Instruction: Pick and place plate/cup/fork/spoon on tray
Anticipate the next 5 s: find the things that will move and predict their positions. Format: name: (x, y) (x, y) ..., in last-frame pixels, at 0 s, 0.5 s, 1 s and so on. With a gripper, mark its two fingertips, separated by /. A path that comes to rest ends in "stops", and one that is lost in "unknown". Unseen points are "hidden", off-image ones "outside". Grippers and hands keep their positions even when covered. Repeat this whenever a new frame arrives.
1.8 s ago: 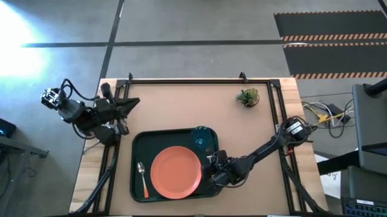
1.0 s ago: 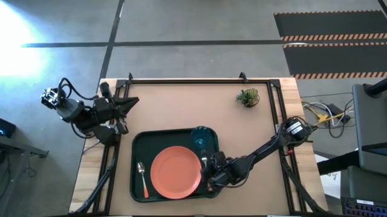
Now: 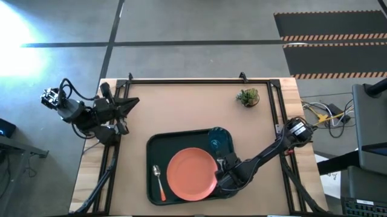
dark green tray: (192, 166) (195, 166) (196, 166) (196, 166) (195, 166) (193, 164) (191, 160) stops
orange plate: (192, 174) (195, 174) (197, 174) (197, 174) (195, 173) (193, 172) (191, 168) stops
orange-handled spoon: (160, 183) (163, 183) (164, 183) (164, 183) (163, 183) (161, 181) (158, 174) (157, 171) stops
robot's left gripper: (139, 99)/(139, 99) (141, 102)/(141, 102) (146, 111)/(146, 111) (148, 136)/(148, 136) (157, 150)/(157, 150) (157, 146)/(157, 146) (158, 139)/(158, 139) (159, 136)/(159, 136) (160, 135)/(160, 135) (163, 135)/(163, 135) (156, 119)/(156, 119)
robot's right gripper: (230, 172)/(232, 171) (235, 170)/(237, 169) (218, 151)/(218, 151) (229, 125)/(229, 125) (231, 124)/(231, 124) (231, 124)/(231, 124) (231, 124)/(231, 124) (231, 125)/(231, 125) (239, 153)/(239, 153) (238, 182)/(238, 182) (238, 199)/(238, 199)

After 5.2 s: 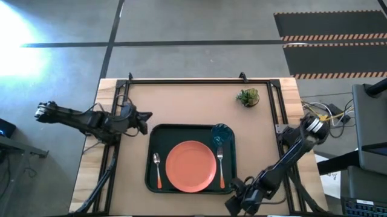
dark green tray: (191, 159) (191, 159) (188, 155) (188, 151) (188, 149) (188, 149) (188, 149) (190, 149) (195, 147) (201, 147) (201, 147)
orange plate: (191, 166) (191, 166) (188, 163) (188, 158) (188, 156) (188, 156) (188, 156) (190, 156) (195, 155) (201, 154) (201, 154)
translucent blue cup: (221, 135) (221, 135) (216, 130) (213, 124) (212, 121) (212, 121) (212, 121) (215, 121) (224, 122) (233, 124) (233, 124)
orange-handled fork: (221, 166) (221, 169) (218, 163) (217, 157) (217, 153) (217, 153) (217, 153) (219, 153) (225, 154) (231, 155) (231, 155)
orange-handled spoon: (158, 171) (158, 171) (155, 168) (156, 166) (157, 165) (157, 165) (157, 165) (159, 164) (163, 161) (169, 159) (169, 159)
robot's left gripper: (152, 113)/(152, 113) (151, 115)/(151, 115) (152, 119)/(152, 119) (152, 119)/(152, 119) (136, 120)/(136, 120) (133, 131)/(133, 131) (135, 140)/(135, 140) (144, 141)/(144, 141) (156, 132)/(156, 132) (156, 132)/(156, 132) (159, 128)/(159, 128)
robot's right gripper: (231, 207)/(231, 207) (221, 206)/(221, 206) (217, 195)/(217, 194) (219, 186)/(219, 186) (217, 178)/(217, 178) (229, 159)/(229, 159) (231, 162)/(231, 162) (232, 165)/(232, 165) (232, 165)/(232, 165) (234, 162)/(234, 162) (231, 171)/(231, 171)

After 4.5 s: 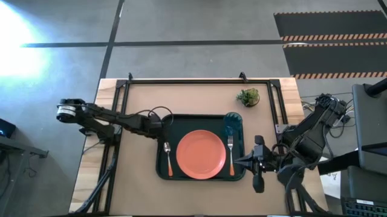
robot's left gripper: (156, 132)/(156, 132) (158, 128)/(158, 128) (159, 129)/(159, 129) (164, 142)/(164, 142) (170, 146)/(170, 146) (160, 150)/(160, 150) (164, 154)/(164, 154) (165, 157)/(165, 157) (167, 152)/(167, 152) (170, 154)/(170, 154) (168, 164)/(168, 164)
robot's right gripper: (234, 163)/(234, 163) (231, 171)/(231, 171) (227, 172)/(227, 172) (223, 162)/(223, 162) (223, 163)/(223, 163) (224, 162)/(224, 162) (224, 162)/(224, 162) (224, 162)/(224, 162) (225, 163)/(225, 163) (226, 164)/(226, 164) (229, 162)/(229, 162)

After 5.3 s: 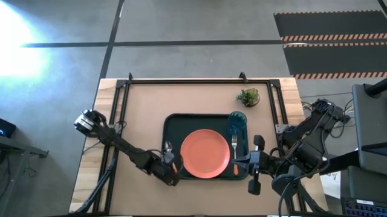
robot's left gripper: (173, 174)/(173, 174) (173, 174)/(173, 174) (161, 154)/(161, 154) (159, 151)/(159, 151) (154, 136)/(154, 136) (150, 135)/(150, 135) (147, 128)/(147, 128) (137, 116)/(137, 116) (135, 117)/(135, 117) (139, 116)/(139, 116) (139, 116)/(139, 116)
robot's right gripper: (232, 162)/(232, 162) (235, 163)/(235, 163) (236, 160)/(236, 160) (237, 160)/(237, 160) (250, 156)/(250, 156) (242, 157)/(242, 157) (244, 143)/(244, 143) (254, 128)/(254, 128) (265, 119)/(265, 119) (269, 127)/(269, 127) (277, 157)/(277, 157)

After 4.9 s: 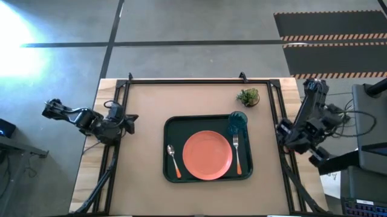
robot's right gripper: (279, 156)/(279, 156) (272, 166)/(272, 166) (274, 175)/(274, 175) (277, 185)/(277, 185) (286, 178)/(286, 178) (295, 182)/(295, 182) (295, 170)/(295, 170) (305, 163)/(305, 163) (326, 160)/(326, 160) (339, 166)/(339, 166) (302, 170)/(302, 170)

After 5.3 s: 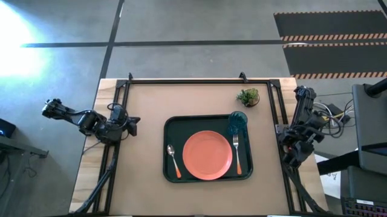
robot's left gripper: (140, 119)/(140, 119) (140, 119)/(140, 119) (140, 119)/(140, 119) (140, 118)/(140, 118) (141, 119)/(141, 119) (143, 125)/(143, 125) (146, 142)/(146, 142) (149, 143)/(149, 143) (150, 141)/(150, 141) (154, 139)/(154, 139) (156, 138)/(156, 138)
robot's right gripper: (296, 169)/(296, 169) (287, 168)/(287, 168) (274, 162)/(274, 162) (266, 154)/(266, 154) (265, 151)/(265, 151) (264, 150)/(264, 150) (268, 147)/(268, 147) (270, 147)/(270, 147) (270, 147)/(270, 147) (267, 149)/(267, 149) (270, 152)/(270, 152)

